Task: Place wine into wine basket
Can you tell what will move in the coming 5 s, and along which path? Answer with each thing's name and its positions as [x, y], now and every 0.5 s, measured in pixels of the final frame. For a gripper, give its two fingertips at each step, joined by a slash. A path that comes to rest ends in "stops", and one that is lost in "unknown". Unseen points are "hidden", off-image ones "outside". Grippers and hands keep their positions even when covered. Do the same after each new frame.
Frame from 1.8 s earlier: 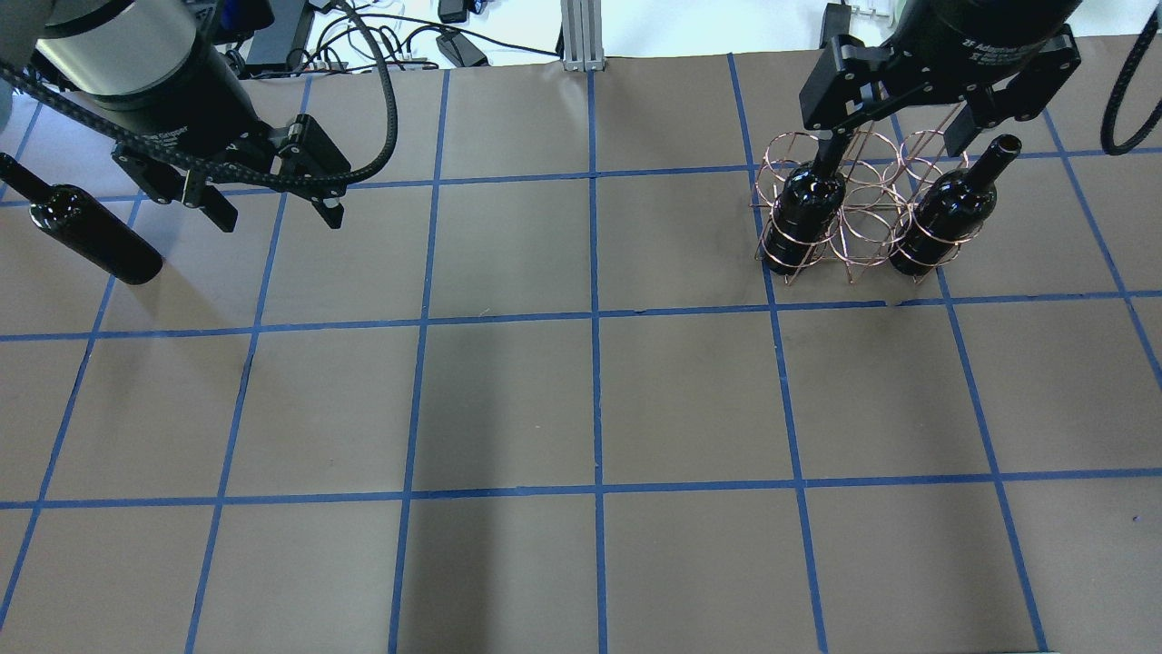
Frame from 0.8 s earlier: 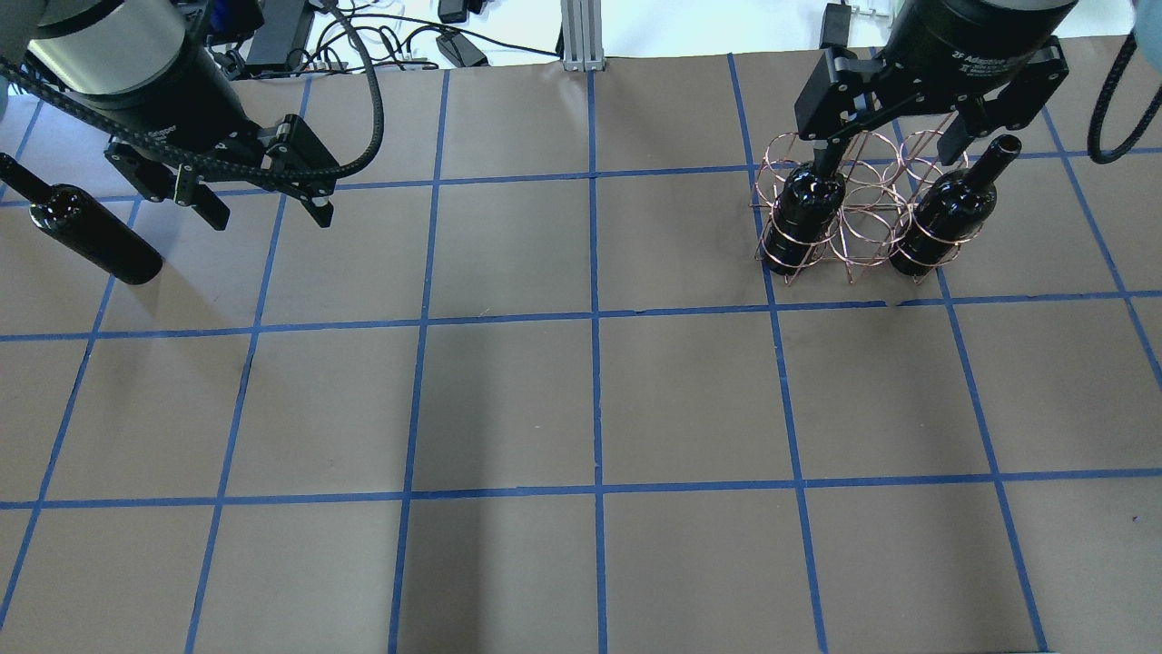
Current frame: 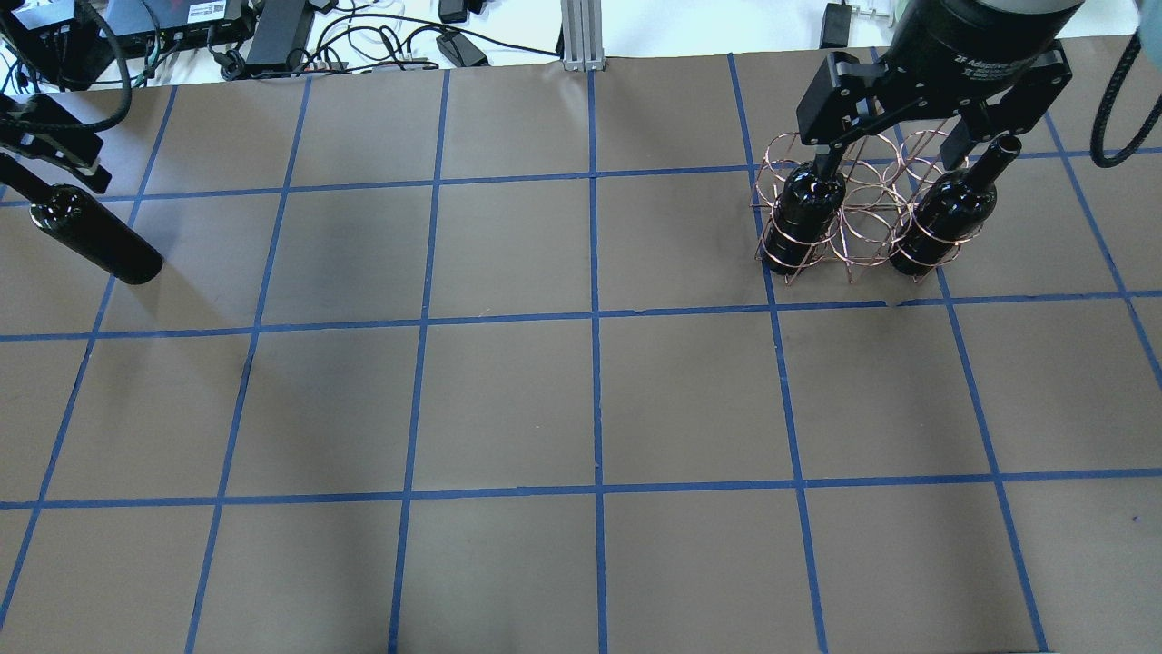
robot's left gripper: [21, 180]/[106, 186] outside/[31, 166] outside/[24, 153] outside/[40, 168] outside/[51, 182] outside/[52, 185] [2, 189]/[58, 184] [12, 186]/[64, 182] [19, 184]/[61, 180] [25, 181]/[63, 178] [41, 180]/[55, 179]

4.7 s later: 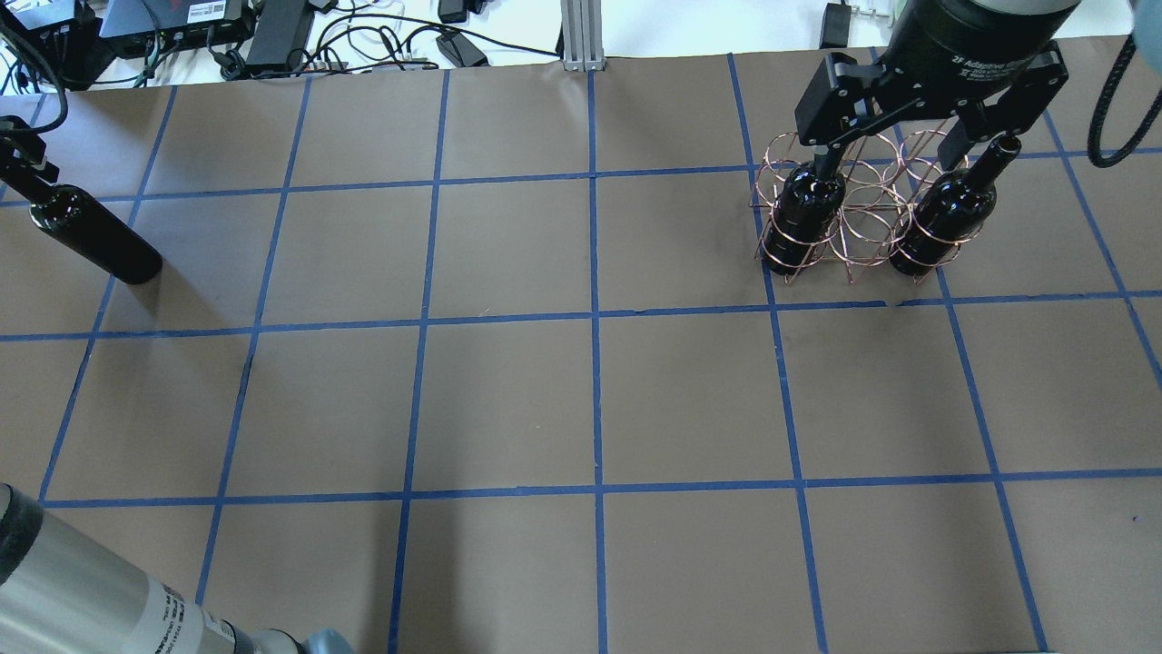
dark wine bottle: [89, 229] [92, 230] [95, 231] [98, 232] [98, 233] [98, 233] [98, 232] [95, 229] [132, 199] [240, 189] [353, 225]
robot's left gripper: [30, 181]/[63, 178] [43, 179]/[50, 179] [52, 170]/[53, 170] [31, 166]/[68, 167] [9, 177]/[73, 179] [14, 191]/[73, 194] [31, 198]/[62, 199] [34, 195]/[57, 196] [67, 157]/[91, 159] [180, 145]/[207, 144] [302, 180]/[331, 176]

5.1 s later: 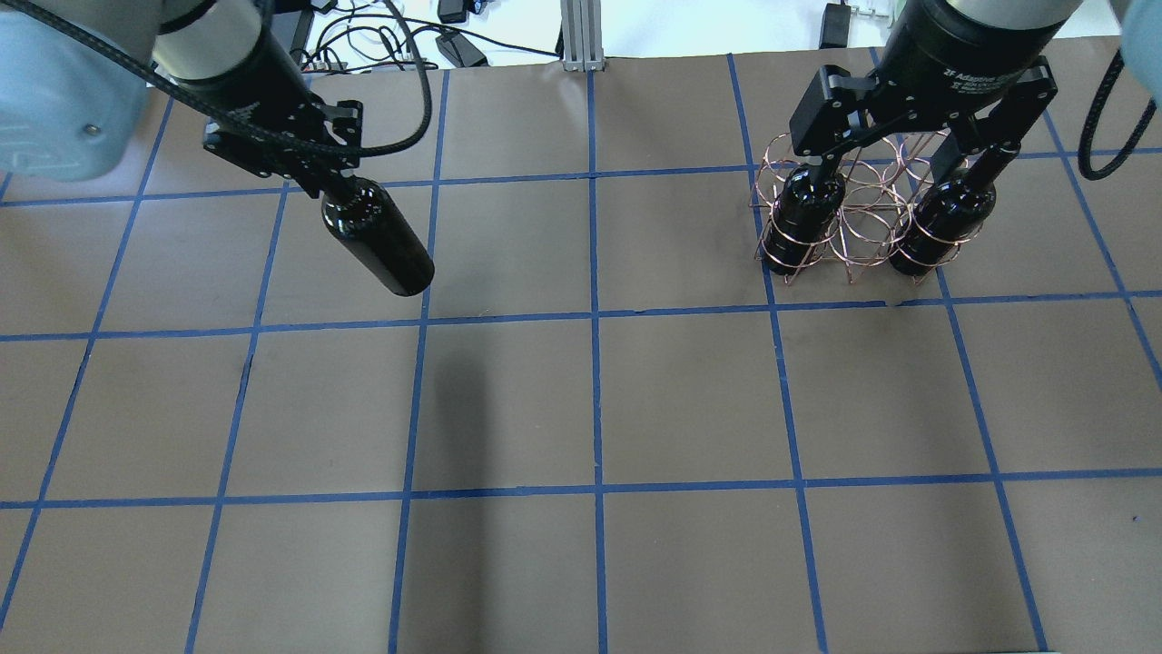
dark wine bottle: [372, 231] [455, 291] [490, 327] [484, 340] [482, 351] stops
robot's left gripper: [323, 191]/[352, 187] [435, 260]/[465, 256] [461, 296]/[489, 293] [454, 310]/[482, 308] [456, 315]/[484, 313] [456, 322]/[485, 319] [424, 302]/[502, 295] [324, 205]/[418, 193] [148, 176]/[245, 172] [86, 192]/[184, 185] [95, 200]/[191, 193]
robot's right gripper: [819, 174]/[933, 170] [816, 183]/[929, 179] [816, 186]/[928, 181] [815, 185]/[926, 177] [814, 185]/[925, 177] [814, 185]/[925, 177] [809, 189]/[919, 182] [743, 175]/[848, 171] [538, 215]/[633, 220] [422, 287]/[508, 292] [423, 323]/[493, 322]

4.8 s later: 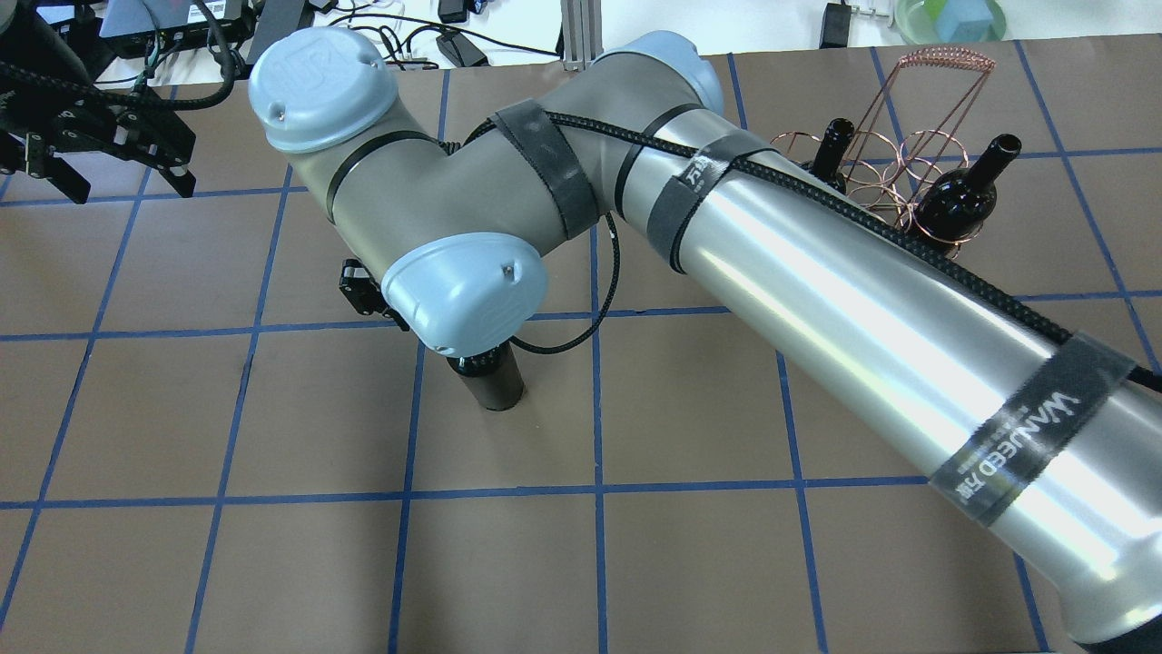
dark wine bottle: [483, 358] [483, 358] [564, 314] [657, 265] [795, 210] [925, 160] [915, 145] [906, 162] [893, 183] [882, 202] [882, 213]
robot's left gripper: [93, 198]/[189, 191] [97, 201]/[194, 194] [102, 204]/[197, 197] [112, 207]/[206, 199] [170, 206]/[265, 197] [221, 208]/[319, 199] stops
robot's right gripper: [416, 316]/[494, 317] [443, 331]/[485, 330] [470, 314]/[498, 314] [600, 233]/[632, 233] [830, 153]/[864, 149] [974, 93]/[1008, 85] [958, 84]/[989, 77] [949, 103]/[978, 95] [928, 127]/[955, 119] [914, 137]/[939, 128] [917, 122]/[980, 100]

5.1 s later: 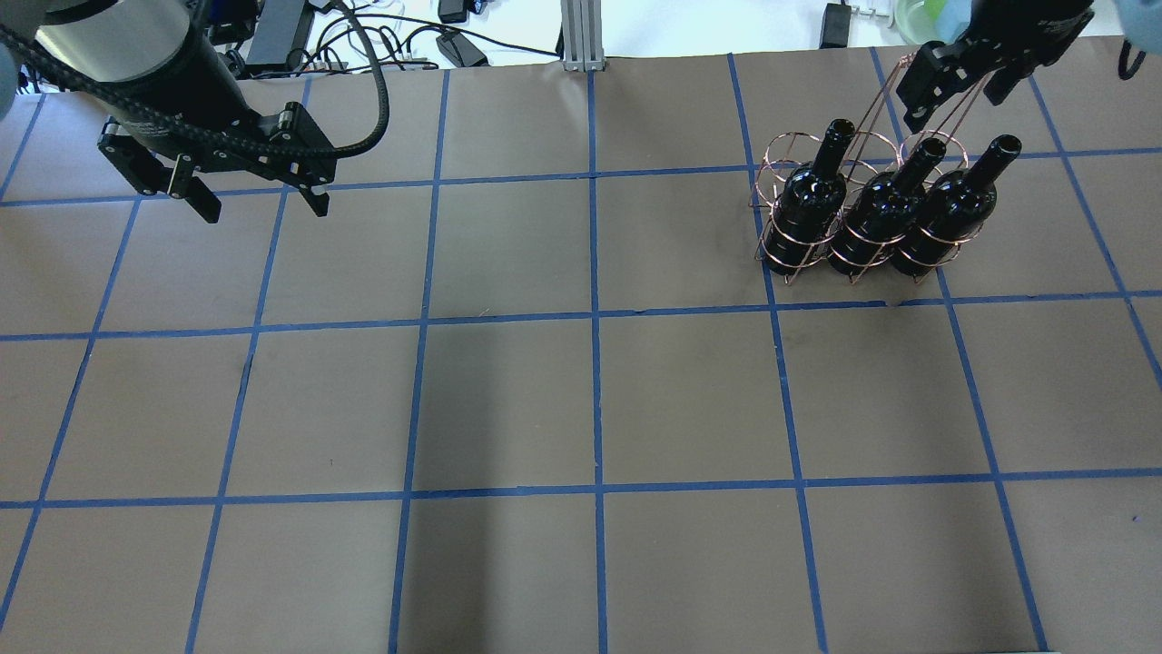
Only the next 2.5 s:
robot's right gripper: [921, 118]/[995, 92] [945, 115]/[1052, 88] [848, 125]/[958, 111] [826, 134]/[931, 130] [824, 142]/[928, 140] [826, 143]/[930, 140]

